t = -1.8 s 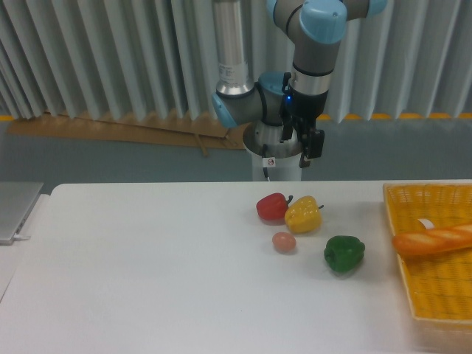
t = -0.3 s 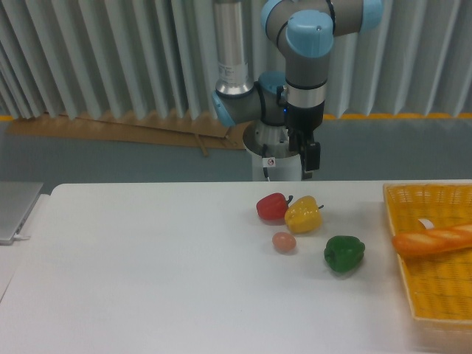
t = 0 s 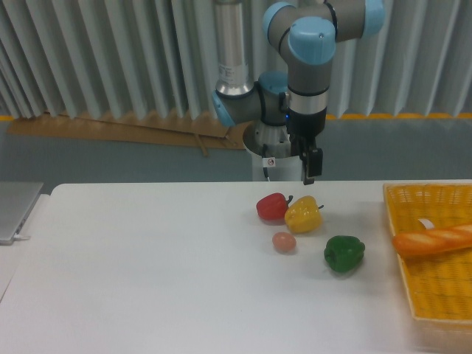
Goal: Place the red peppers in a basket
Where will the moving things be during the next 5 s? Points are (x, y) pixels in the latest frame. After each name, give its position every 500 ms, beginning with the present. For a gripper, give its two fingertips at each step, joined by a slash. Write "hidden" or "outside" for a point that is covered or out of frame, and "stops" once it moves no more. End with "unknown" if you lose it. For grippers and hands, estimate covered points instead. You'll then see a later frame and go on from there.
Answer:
gripper: (308, 181)/(295, 155) (316, 195)/(303, 169) (329, 191)/(315, 165) (328, 193)/(313, 167) (325, 211)/(310, 186) (312, 213)/(296, 191) (292, 211)/(279, 187) (277, 204)/(264, 179) (277, 206)/(264, 182) (279, 205)/(265, 181) (277, 208)/(263, 184)

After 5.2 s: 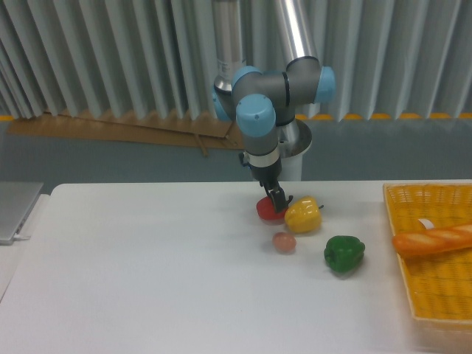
red bell pepper: (273, 207) (273, 207) (273, 207) (273, 207) (274, 209) (275, 211) (275, 212) (277, 214) stops
gripper: (278, 211)/(265, 187) (283, 216)/(269, 191) (283, 220)/(269, 195) (284, 220)/(269, 196) (287, 222)/(273, 197) (288, 223)/(273, 198) (287, 223)/(273, 201) (287, 223)/(274, 203) (287, 223)/(276, 206) (286, 223)/(276, 208) (288, 229)/(271, 206)

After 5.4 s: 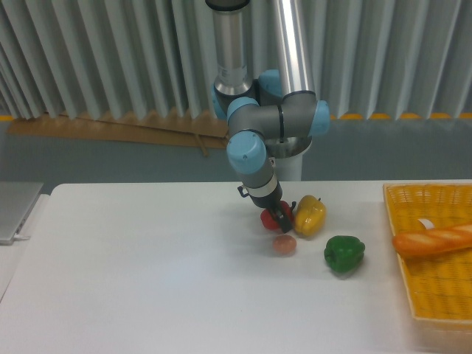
red bell pepper: (277, 216) (277, 216) (279, 216) (284, 212) (301, 196) (334, 180) (365, 172) (395, 175) (414, 187) (425, 199) (424, 208)
gripper: (288, 230)/(271, 207) (286, 227)/(276, 212) (288, 226)/(278, 214) (292, 223)/(283, 210) (306, 209)/(300, 195) (338, 190)/(335, 176) (369, 183)/(367, 169) (398, 185)/(396, 171) (421, 198)/(418, 183) (432, 216)/(428, 201) (436, 222)/(431, 200)

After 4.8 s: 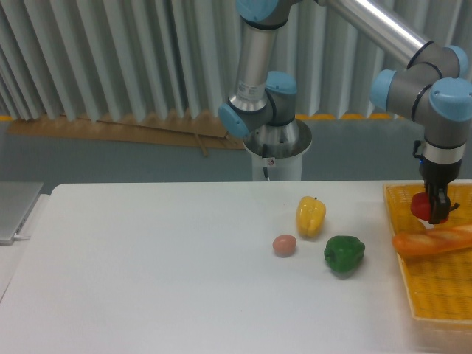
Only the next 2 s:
red bell pepper: (429, 206) (418, 210) stops
gripper: (434, 219)/(430, 204) (441, 225)/(433, 196) (430, 227)/(416, 199) (385, 224)/(364, 199) (349, 197)/(335, 170)

